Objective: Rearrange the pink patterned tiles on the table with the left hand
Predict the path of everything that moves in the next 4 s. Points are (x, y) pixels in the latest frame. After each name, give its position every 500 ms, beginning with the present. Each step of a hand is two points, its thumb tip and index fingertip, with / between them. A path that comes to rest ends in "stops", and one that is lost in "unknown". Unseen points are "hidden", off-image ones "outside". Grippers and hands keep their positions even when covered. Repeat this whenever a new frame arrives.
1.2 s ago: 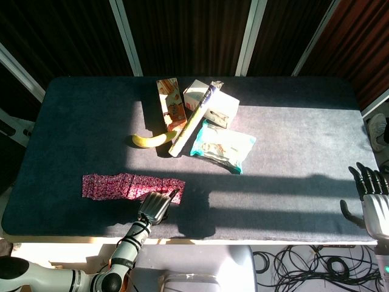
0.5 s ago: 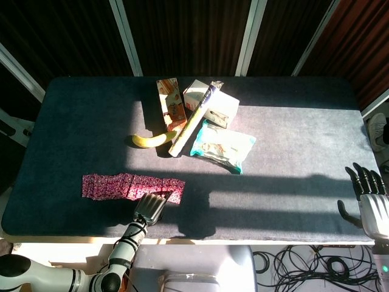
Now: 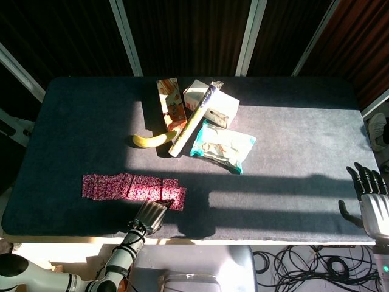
pink patterned tile: (177, 199) (174, 212) stops
pink patterned tile: (170, 190) (170, 190) (170, 190) (170, 190) (173, 190) (181, 189) (190, 191) stops
left robot hand: (162, 220)/(173, 200) (158, 234)/(172, 216) (156, 224)/(168, 205) (154, 211)/(165, 190) (157, 211)/(168, 192) (165, 211)/(177, 192) (172, 210)/(185, 189) (143, 205)/(154, 179) (97, 203)/(104, 172)
right robot hand: (340, 201)/(348, 167) (342, 200)/(350, 167) (343, 200)/(351, 166) (344, 200)/(352, 166) (345, 199)/(353, 166) (348, 199)/(357, 165) (351, 199)/(361, 165) (345, 202)/(353, 169) (338, 205)/(343, 172)

